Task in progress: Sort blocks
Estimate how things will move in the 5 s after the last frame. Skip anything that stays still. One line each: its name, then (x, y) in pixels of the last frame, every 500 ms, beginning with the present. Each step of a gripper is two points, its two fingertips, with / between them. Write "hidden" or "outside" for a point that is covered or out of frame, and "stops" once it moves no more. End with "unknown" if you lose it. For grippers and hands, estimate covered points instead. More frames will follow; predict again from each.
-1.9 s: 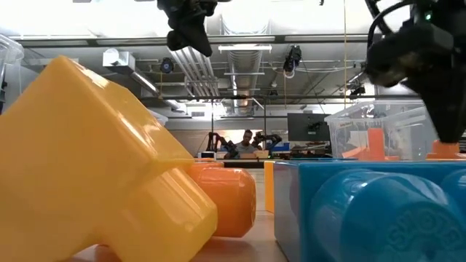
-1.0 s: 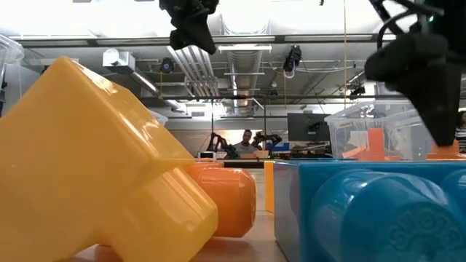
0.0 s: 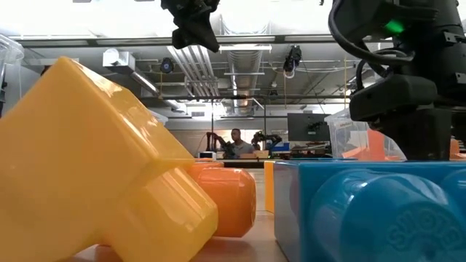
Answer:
yellow rounded block: hidden hidden (447, 173) (322, 61) (286, 17) (281, 1) hidden hidden hidden hidden hidden
left gripper: (216, 51)/(232, 0) (217, 50)/(232, 0) (219, 42)/(232, 0) outside outside outside outside outside outside outside outside
right gripper: (431, 191)/(465, 188) (415, 191)/(465, 187) (420, 181)/(457, 177) (310, 59)/(332, 62) outside outside outside outside outside outside outside

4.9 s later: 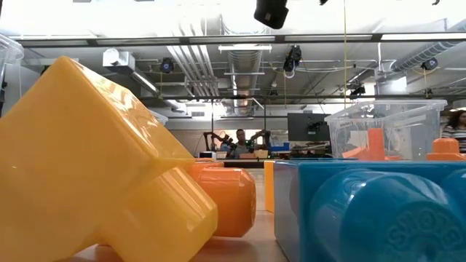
yellow rounded block: hidden (180, 42) (140, 84) (117, 84) hidden hidden hidden hidden hidden hidden hidden
left gripper: outside (175, 34)/(178, 33) (141, 79)/(144, 79) (120, 81)/(125, 82) (104, 87)/(109, 88) (93, 90)/(108, 88) (105, 84)/(123, 81) (141, 81)/(153, 78) (162, 99)/(174, 96) (180, 117)/(190, 115) (180, 140)/(188, 140)
right gripper: outside (269, 23)/(273, 49) (264, 20)/(269, 60) (263, 20)/(267, 60) (259, 19)/(262, 58) (258, 18)/(261, 57) (256, 25)/(262, 62) (257, 29)/(267, 62) (267, 15)/(277, 49) (274, 5)/(283, 39) (273, 9)/(281, 42)

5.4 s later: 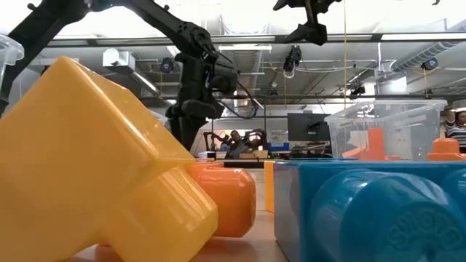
long orange block: (199, 167) (199, 167) (199, 167) (200, 165) (204, 147) (214, 84) (229, 64) (235, 58) (237, 56) (246, 60) (265, 68)
left gripper: (181, 154)/(186, 154) (180, 161)/(186, 161) (179, 167)/(185, 167) (182, 166)/(186, 166) (188, 146)/(193, 146) (200, 85)/(204, 87) (216, 67)/(221, 68) (222, 61)/(227, 63) (224, 59)/(229, 61) (224, 63)/(229, 60) (220, 72)/(226, 60)
right gripper: (274, 9)/(281, 42) (274, 10)/(281, 43) (274, 11)/(282, 44) (274, 11)/(282, 44) (274, 14)/(284, 47) (270, 28)/(288, 60) (246, 36)/(267, 69) (234, 38)/(254, 72) (233, 42)/(248, 68) (242, 49)/(255, 65) (260, 57)/(280, 68)

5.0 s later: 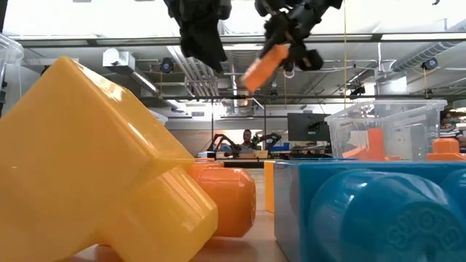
long orange block: (265, 68) (331, 75) (352, 106) (363, 139) (371, 152) stops
orange rectangular block: (376, 146) (376, 146) (376, 146) (381, 145) (389, 144) stops
left gripper: (220, 72)/(226, 60) (209, 78)/(215, 66) (206, 79)/(213, 67) (205, 80)/(213, 68) (204, 78)/(212, 66) (204, 70)/(214, 52) (204, 45)/(214, 22) (205, 20)/(213, 0) outside outside outside
right gripper: (260, 57)/(280, 68) (325, 72)/(338, 69) (344, 94)/(357, 90) (344, 96)/(359, 94) (338, 65)/(352, 68) (335, 30)/(346, 39) outside outside outside outside outside

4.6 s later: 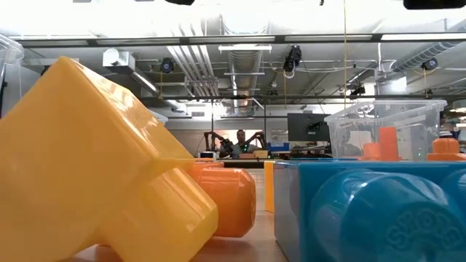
yellow rounded block: (290, 187) (290, 187) (290, 187) (291, 187) (293, 182) (292, 176) stops
left gripper: outside outside (292, 68)/(310, 65) (288, 142)/(302, 136) (289, 160)/(300, 156) (284, 133)/(299, 125) (269, 119)/(303, 101) (253, 124)/(300, 102) (262, 148)/(315, 123) (265, 180)/(319, 157) (264, 191)/(315, 171)

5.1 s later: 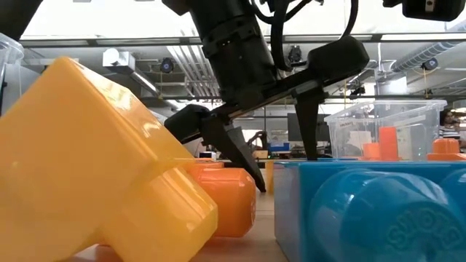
yellow rounded block: (288, 176) (284, 174) (246, 96) (195, 53) (142, 65) hidden hidden hidden hidden hidden hidden
left gripper: (264, 192)/(314, 173) (265, 191)/(298, 177) (236, 100)/(259, 100) (187, 54)/(203, 58) (132, 71)/(144, 74) (119, 100)/(128, 100) (126, 106)/(136, 105) (141, 91)/(152, 85) (153, 62)/(165, 59) stops
right gripper: (384, 5)/(388, 6) (384, 7)/(388, 8) (381, 11)/(386, 13) (366, 27)/(373, 30) (327, 53)/(332, 57) (292, 68)/(297, 72) (289, 72)/(294, 75) (291, 80)/(295, 83) (291, 99)/(295, 99) (296, 135)/(300, 135) (296, 152)/(300, 152)

